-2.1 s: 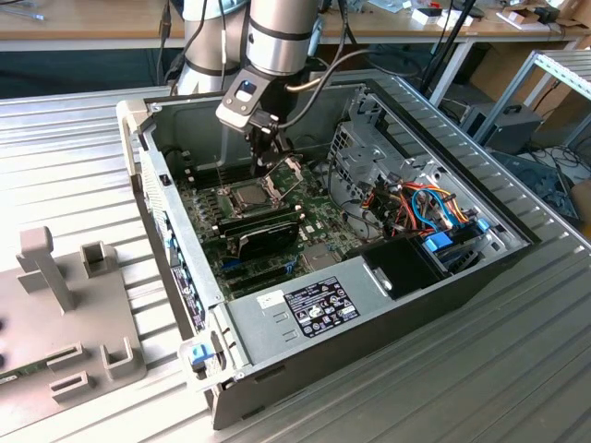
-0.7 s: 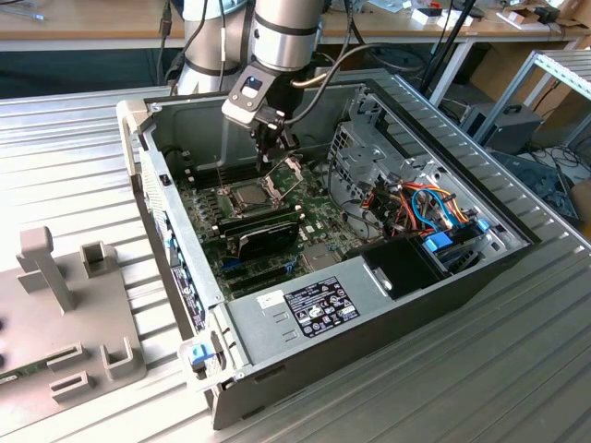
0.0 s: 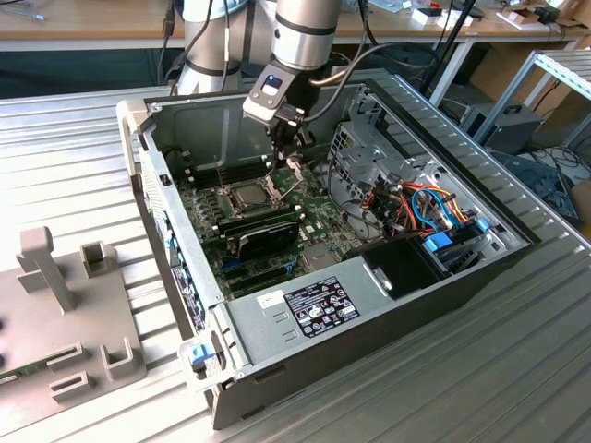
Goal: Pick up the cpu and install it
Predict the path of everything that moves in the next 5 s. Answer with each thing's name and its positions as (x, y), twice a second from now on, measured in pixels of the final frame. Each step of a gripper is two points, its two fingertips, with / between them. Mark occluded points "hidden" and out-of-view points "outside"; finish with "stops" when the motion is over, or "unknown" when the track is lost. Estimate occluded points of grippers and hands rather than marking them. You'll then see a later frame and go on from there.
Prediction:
gripper: (280, 164)/(279, 164) (289, 162)/(288, 162) (298, 160)/(298, 160) (306, 158)/(306, 158) (310, 157)/(310, 157) (310, 158)/(310, 158) (310, 161)/(310, 160) (309, 163)/(309, 163) stops

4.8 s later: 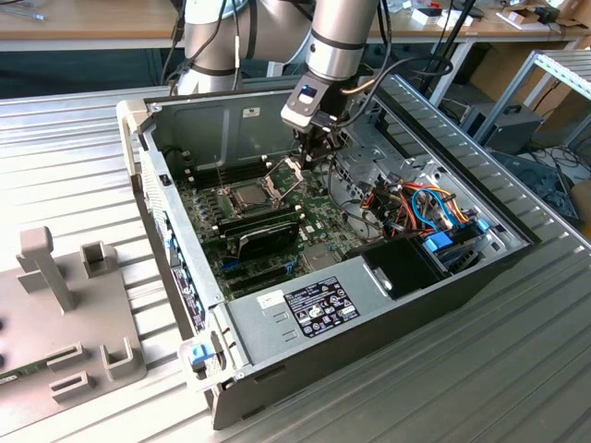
metal CPU socket load plate: (284, 178) (283, 177) (281, 177) (279, 176) (275, 176) (272, 176) (263, 183) (251, 194) stops
gripper: (307, 165)/(307, 164) (304, 165)/(304, 165) (300, 165)/(300, 165) (296, 165)/(296, 165) (290, 165)/(290, 165) (284, 166)/(284, 166) (277, 168)/(277, 168) (273, 169)/(273, 169) (270, 170)/(270, 170) (263, 173)/(263, 173) (256, 176)/(256, 176)

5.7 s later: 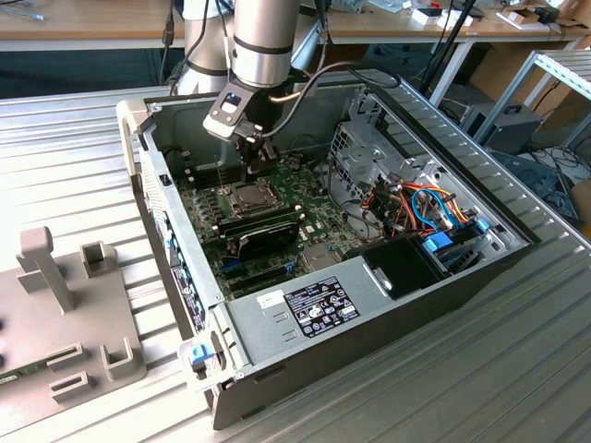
gripper: (251, 179)/(250, 179) (245, 182)/(245, 182) (242, 185)/(242, 184) (239, 187)/(239, 187) (239, 187)/(239, 187) (238, 190)/(238, 189) (237, 191)/(237, 191) (237, 193)/(237, 192) stops

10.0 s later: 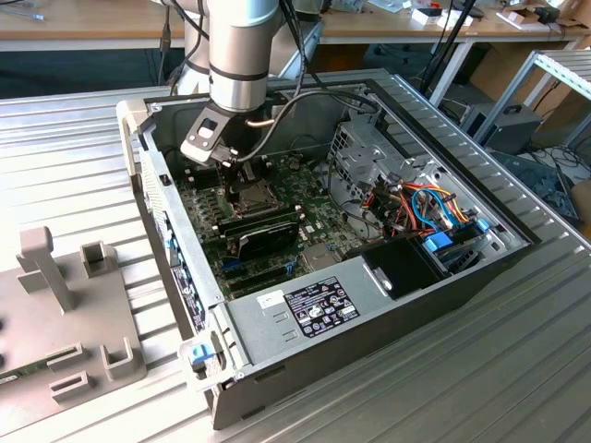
gripper: (234, 197)/(234, 197) (234, 198)/(234, 198) (234, 198)/(234, 198) (234, 195)/(234, 194) (235, 189)/(235, 189) (235, 186)/(235, 186) (235, 186)/(235, 186) (241, 185)/(241, 184) (248, 183)/(248, 182) (254, 181)/(254, 181) (254, 182)/(254, 181)

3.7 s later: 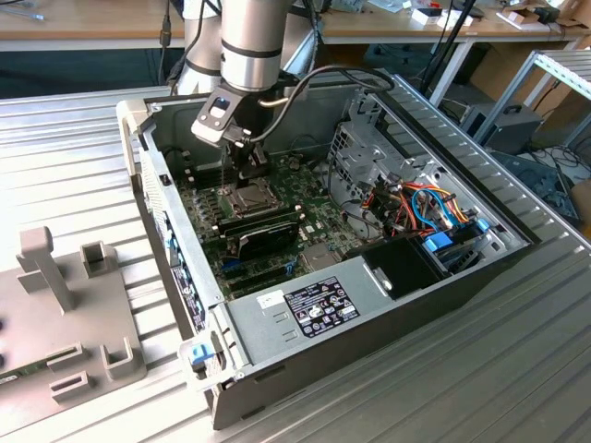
gripper: (244, 184)/(244, 184) (251, 182)/(251, 182) (254, 181)/(254, 181) stops

